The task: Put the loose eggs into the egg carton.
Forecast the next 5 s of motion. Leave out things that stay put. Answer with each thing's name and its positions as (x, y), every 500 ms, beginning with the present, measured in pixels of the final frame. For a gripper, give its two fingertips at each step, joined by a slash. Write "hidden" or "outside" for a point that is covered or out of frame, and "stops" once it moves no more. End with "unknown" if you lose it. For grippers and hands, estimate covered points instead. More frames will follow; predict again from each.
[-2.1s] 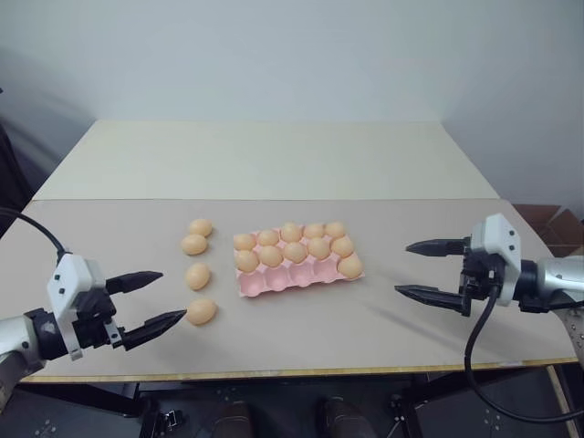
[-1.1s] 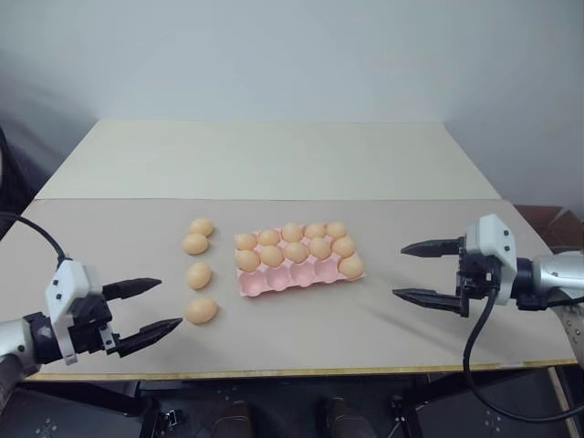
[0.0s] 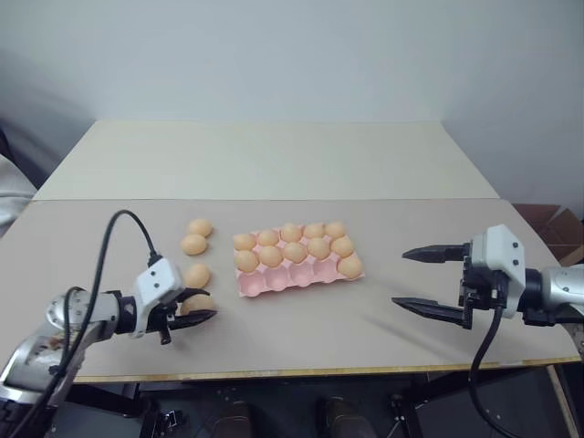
brown egg: (198, 308) (256, 250) (322, 255) (327, 268) stops
brown egg: (198, 276) (203, 276) hidden hidden hidden (198, 276) (216, 273) (253, 270) (290, 267) (304, 260) (298, 269)
left gripper: (210, 293)/(217, 312) (269, 237)/(277, 258) (332, 240)/(341, 261) (328, 229)/(342, 265) (248, 243)/(268, 276) (169, 256)/(193, 288) (173, 258)/(197, 285) (229, 257)/(249, 282) (286, 256)/(300, 279) (308, 247)/(318, 274) (290, 242)/(301, 279)
right gripper: (401, 255)/(391, 299) (401, 249)/(389, 293) (398, 247)/(385, 292) (397, 250)/(384, 294) (395, 251)/(385, 296) (392, 252)/(385, 298) (394, 249)/(386, 296) (397, 248)/(388, 294) (400, 246)/(389, 293) (405, 247)/(392, 293) (404, 243)/(391, 290)

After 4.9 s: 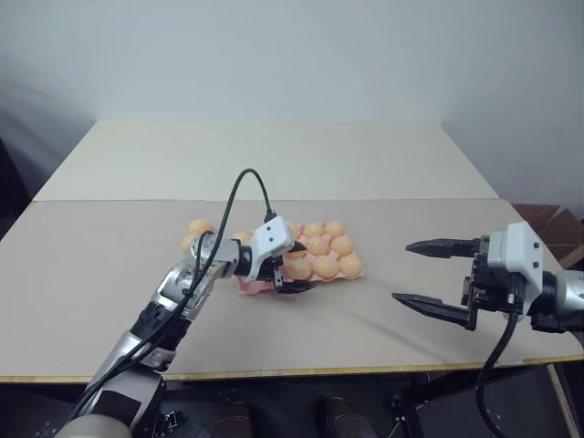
brown egg: (193, 245) (190, 245) (192, 245) (195, 244) (201, 238) (209, 230) (248, 236) (274, 273) stops
left gripper: (307, 248)/(315, 286) (225, 219)/(246, 251) (157, 255)/(189, 277) (156, 240)/(189, 257) (184, 228)/(210, 245) (205, 221)/(225, 237) (251, 225)/(265, 245) (281, 251)/(292, 278) (246, 232)/(263, 263) (126, 251)/(154, 281) (135, 243)/(165, 267)
right gripper: (405, 247)/(391, 295) (401, 224)/(391, 273) (400, 222)/(393, 268) (399, 224)/(392, 270) (401, 224)/(393, 270) (406, 226)/(396, 273) (408, 226)/(396, 273) (409, 229)/(394, 276) (407, 228)/(394, 276) (409, 224)/(397, 268) (409, 224)/(399, 270)

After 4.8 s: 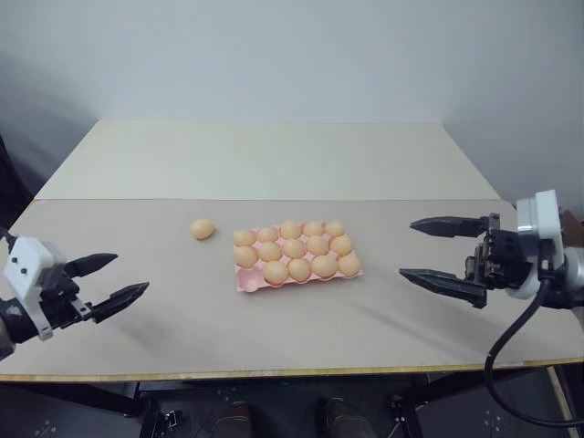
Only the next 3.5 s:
brown egg: (202, 229) (201, 229) (201, 228) (210, 238) (242, 259) (244, 272) stops
left gripper: (119, 255)/(150, 283) (159, 224)/(189, 244) (188, 218)/(209, 230) (207, 232)/(223, 245) (239, 253)/(255, 269) (229, 251)/(244, 282) (177, 252)/(200, 283) (144, 252)/(172, 284)

